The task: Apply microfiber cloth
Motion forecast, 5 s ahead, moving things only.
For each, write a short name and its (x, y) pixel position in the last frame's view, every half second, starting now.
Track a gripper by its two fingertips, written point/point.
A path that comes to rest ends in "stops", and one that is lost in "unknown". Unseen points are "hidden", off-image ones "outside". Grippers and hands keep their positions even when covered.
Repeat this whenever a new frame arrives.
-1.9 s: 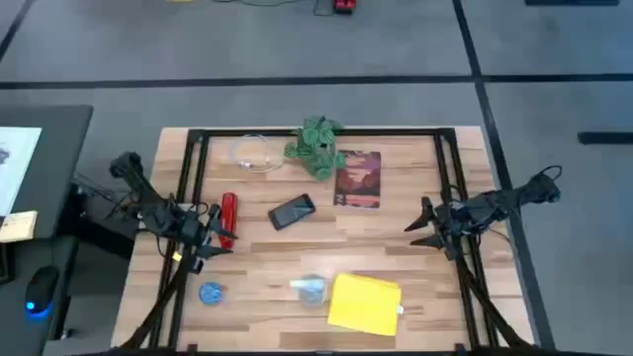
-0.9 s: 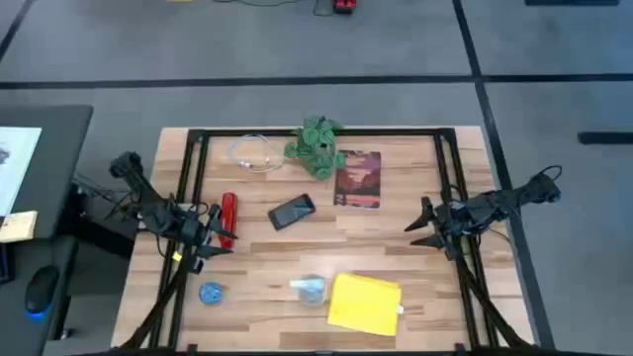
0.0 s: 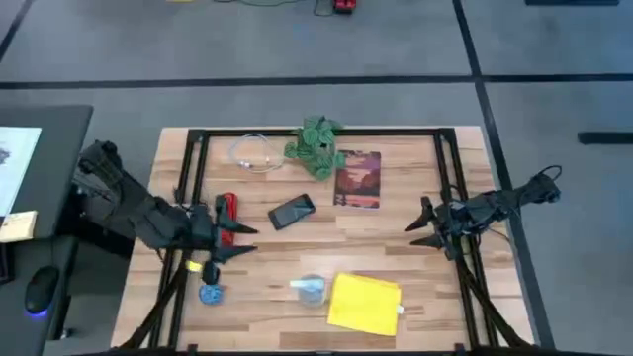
clear spray bottle: (311, 289) (311, 289) (312, 289) (314, 289) (328, 272) (340, 245) (339, 240) (340, 239) (358, 235) (392, 235) (420, 253)
left gripper: (259, 231)/(257, 247) (318, 259)/(316, 282) (317, 269)/(315, 288) (316, 280)/(313, 294) (331, 261)/(327, 275) (338, 230)/(336, 243) (337, 228)/(335, 241) (336, 226)/(334, 243) (329, 224)/(326, 248) (328, 239)/(324, 261) (350, 275)/(349, 285)
right gripper: (404, 230)/(409, 243) (404, 230)/(409, 243) (404, 230)/(409, 243) (404, 230)/(409, 243) (404, 228)/(409, 241) (400, 219)/(408, 229) (362, 217)/(365, 236) (336, 219)/(335, 239) (352, 218)/(349, 231) (388, 217)/(383, 228) (415, 234)/(409, 246)

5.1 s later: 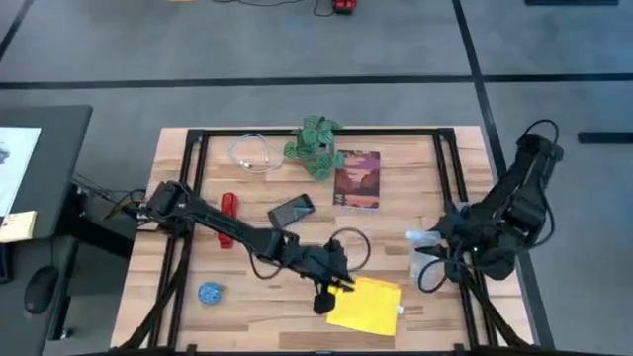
clear spray bottle: (425, 257) (417, 269) (412, 270) (412, 271) (402, 265) (389, 258) (383, 255) (387, 258) stops
yellow microfiber cloth: (364, 305) (364, 305) (364, 305) (351, 299) (336, 294) (320, 290) (311, 288) stops
left gripper: (355, 282)/(354, 290) (343, 281)/(340, 288) (351, 291)/(349, 296) (341, 289)/(339, 294) (328, 275)/(325, 283) (317, 258)/(312, 271) (309, 240)/(304, 257) (308, 220)/(302, 241) (302, 208)/(294, 226) (287, 209)/(279, 227) (281, 212)/(275, 229)
right gripper: (420, 237)/(414, 249) (415, 246)/(408, 260) (411, 248)/(404, 261) (413, 247)/(405, 261) (403, 244)/(395, 257) (389, 239)/(382, 252) (384, 235)/(378, 250) (390, 231)/(389, 253) (376, 201)/(373, 220) (331, 192)/(336, 204) (309, 196)/(316, 206)

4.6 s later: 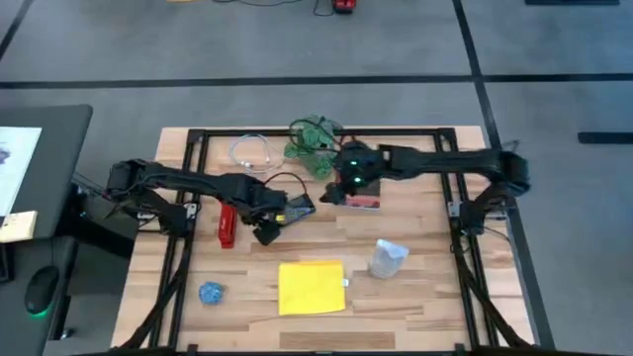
black smartphone: (292, 212) (292, 212) (295, 210) (296, 210) (297, 211) (299, 210) (301, 210) (314, 204) (320, 211) (318, 222) (320, 225)
left gripper: (284, 210)/(276, 227) (281, 213)/(275, 229) (284, 211)/(281, 226) (284, 211)/(281, 227) (284, 212)/(281, 227) (286, 211)/(283, 227) (292, 211)/(289, 226) (292, 207)/(290, 216) (298, 203)/(298, 212) (312, 211)/(311, 227) (319, 223)/(317, 234)
right gripper: (320, 192)/(327, 202) (306, 197)/(314, 208) (305, 196)/(313, 208) (305, 196)/(313, 207) (306, 196)/(313, 206) (307, 197)/(314, 206) (307, 198)/(314, 208) (318, 193)/(325, 204) (324, 199)/(331, 209) (321, 210)/(329, 219) (330, 204)/(341, 218)

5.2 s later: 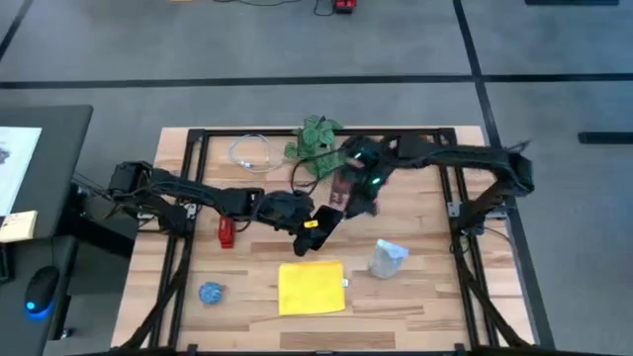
yellow microfiber cloth: (311, 288) (311, 288) (311, 288) (311, 288) (311, 288) (305, 276) (302, 269) stops
black smartphone: (321, 227) (317, 221) (328, 215) (340, 228) (325, 254) (323, 248) (324, 236) (327, 229) (327, 223) stops
left gripper: (320, 227)/(318, 233) (320, 225)/(319, 232) (328, 221)/(330, 227) (341, 236)/(344, 242) (326, 259)/(331, 264) (324, 252)/(329, 257) (324, 241)/(329, 246) (326, 236)/(331, 241) (326, 231)/(331, 236) stops
right gripper: (336, 200)/(348, 218) (409, 214)/(422, 226) (417, 229)/(435, 246) (390, 237)/(414, 256) (385, 239)/(408, 256) (385, 239)/(409, 257) (383, 239)/(409, 258) (380, 246)/(407, 264) (379, 253)/(404, 268) stops

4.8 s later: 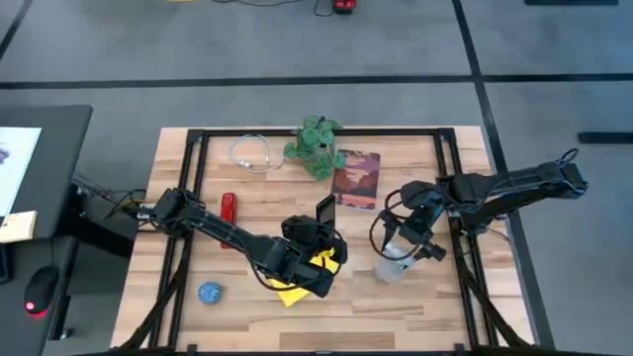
clear spray bottle: (394, 263) (389, 268) (389, 268) (385, 267) (379, 265) (378, 259) (377, 259) (378, 267) (380, 274) (378, 281) (378, 283)
black smartphone: (325, 220) (325, 220) (324, 231) (324, 242) (318, 240) (318, 240) (318, 241) (317, 245) (316, 248) stops
left gripper: (324, 228)/(329, 233) (324, 228)/(329, 233) (322, 240)/(327, 245) (322, 249)/(327, 254) (316, 247)/(321, 252) (315, 247)/(320, 252) (315, 248)/(320, 253) (314, 251)/(319, 256) stops
right gripper: (382, 251)/(408, 266) (380, 253)/(402, 271) (372, 260)/(397, 275) (369, 257)/(391, 275) (364, 252)/(384, 270) (374, 235)/(386, 257) (373, 232)/(377, 259) (379, 245)/(379, 265) (385, 258)/(382, 271) (383, 268)/(378, 279) (410, 264)/(418, 298)

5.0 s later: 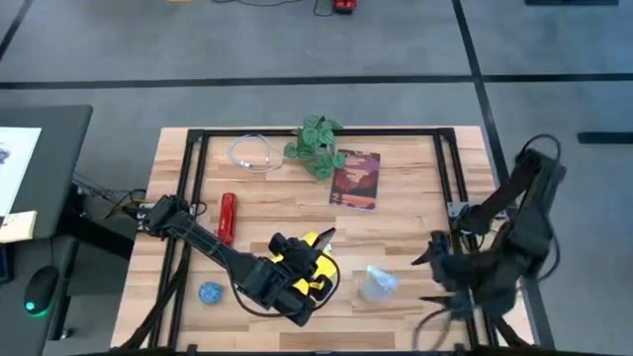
right gripper: (410, 264)/(418, 298) (389, 254)/(411, 280) (370, 263)/(396, 288) (364, 267)/(387, 292) (368, 268)/(383, 293) (372, 273)/(380, 292) (375, 255)/(378, 274) (382, 255)/(380, 272) (377, 260)/(377, 278) (373, 265)/(375, 285) (379, 253)/(381, 267)

